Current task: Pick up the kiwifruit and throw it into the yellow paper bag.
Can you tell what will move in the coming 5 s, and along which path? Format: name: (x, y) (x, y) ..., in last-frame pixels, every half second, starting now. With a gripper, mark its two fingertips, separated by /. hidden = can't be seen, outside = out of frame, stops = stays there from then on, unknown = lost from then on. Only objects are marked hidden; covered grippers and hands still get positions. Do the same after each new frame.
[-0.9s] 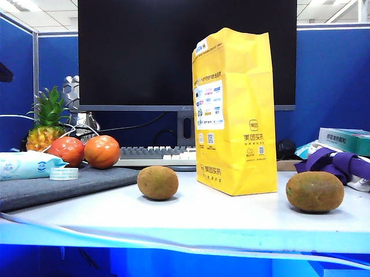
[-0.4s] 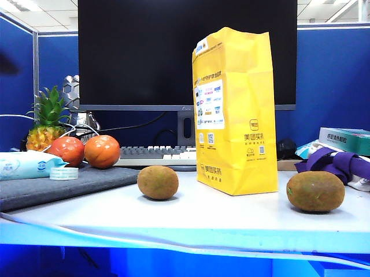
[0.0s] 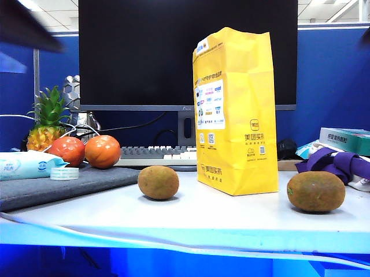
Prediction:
brown kiwifruit: (315, 192) (315, 192) (315, 192) (314, 192) (310, 179) (295, 88) hidden hidden (227, 22) hidden hidden
robot's left gripper: (22, 71)/(61, 53) (73, 79)/(107, 68) (90, 71)/(117, 47) (89, 72)/(116, 48) (89, 73)/(116, 49) (77, 24)/(111, 9) outside outside outside outside outside
robot's right gripper: (363, 46)/outside (303, 109)/(358, 105) (300, 165)/(346, 155) (286, 180)/(331, 181) (290, 196)/(325, 198) (274, 98)/(306, 108) outside (217, 0)/(239, 9) outside outside (340, 4)/outside

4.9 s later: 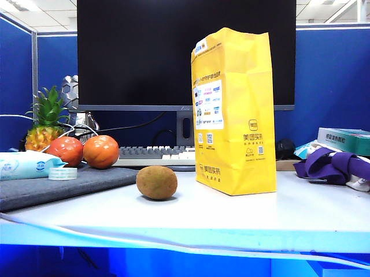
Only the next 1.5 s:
robot's left gripper: outside outside/(20, 58) outside outside
robot's right gripper: outside (335, 45)/outside (347, 84)/outside outside

